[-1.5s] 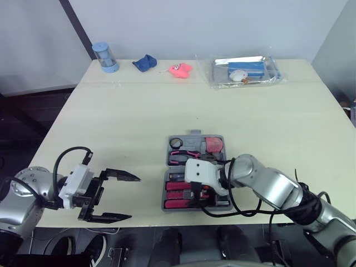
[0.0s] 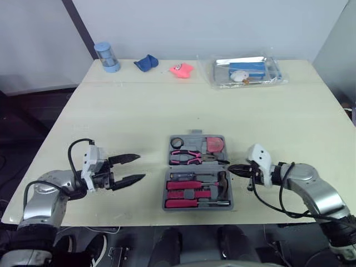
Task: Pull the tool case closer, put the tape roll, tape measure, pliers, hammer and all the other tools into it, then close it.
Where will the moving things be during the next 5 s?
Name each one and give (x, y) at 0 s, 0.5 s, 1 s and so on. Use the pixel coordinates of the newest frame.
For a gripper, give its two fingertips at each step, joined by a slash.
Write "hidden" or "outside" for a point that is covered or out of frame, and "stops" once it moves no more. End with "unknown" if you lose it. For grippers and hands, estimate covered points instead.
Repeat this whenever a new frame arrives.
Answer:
grey tool case: (199, 173) (199, 173) (199, 173) (199, 173) (199, 173) (199, 173) (199, 174) (202, 177) (204, 180) stops
black tape roll: (177, 143) (177, 143) (177, 143) (177, 143) (177, 143) (177, 143) (178, 144) (180, 146) (182, 149) stops
pink tape measure: (215, 145) (215, 145) (215, 145) (215, 145) (215, 145) (215, 145) (216, 145) (218, 148) (221, 150) stops
pink and black pliers: (193, 157) (193, 157) (193, 157) (193, 157) (193, 157) (193, 157) (193, 158) (196, 161) (198, 164) stops
red-handled hammer: (200, 185) (200, 185) (200, 185) (200, 185) (200, 185) (200, 185) (200, 185) (203, 189) (205, 193) stops
left gripper: (140, 156)/(146, 175) (150, 162)/(152, 170) (158, 166)/(158, 168) (164, 168)/(164, 169) (169, 169)/(169, 170) (173, 167)/(173, 169) (174, 168)/(174, 169) (176, 171)/(176, 172) (178, 174)/(178, 176) (177, 176)/(177, 177) (173, 175)/(173, 176)
right gripper: (228, 168)/(228, 169) (227, 168)/(227, 169) (227, 167)/(227, 168) (226, 167)/(226, 168) (225, 167)/(225, 168) (225, 167)/(225, 168) (225, 167)/(225, 169) (228, 170)/(228, 172) (230, 173)/(230, 175) (234, 174)/(234, 175) (239, 172)/(239, 173)

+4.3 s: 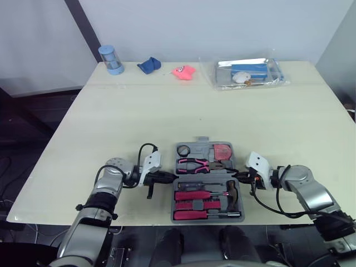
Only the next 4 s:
grey tool case: (206, 182) (206, 182) (206, 182) (205, 183) (203, 183) (201, 183) (201, 186) (203, 193) (205, 199)
black tape roll: (183, 151) (183, 151) (183, 151) (182, 151) (178, 150) (175, 150) (172, 150) hidden hidden
pink tape measure: (222, 152) (222, 152) (222, 152) (221, 151) (218, 150) (215, 149) (214, 148) hidden hidden
pink and black pliers: (199, 166) (199, 166) (199, 166) (198, 166) (196, 166) (193, 166) (191, 166) hidden hidden
left gripper: (179, 176)/(179, 177) (175, 175)/(175, 176) (171, 174)/(171, 175) (172, 177)/(172, 179) (180, 188)/(180, 190) (188, 199)/(188, 201) (181, 201)/(183, 205) (154, 189)/(159, 199) (126, 177)/(135, 192)
right gripper: (231, 175)/(231, 176) (237, 173)/(237, 174) (242, 171)/(242, 172) (241, 166)/(241, 167) (230, 157)/(230, 159) (219, 149)/(219, 150) (218, 147)/(217, 152) (234, 156)/(231, 168) (250, 166)/(245, 184)

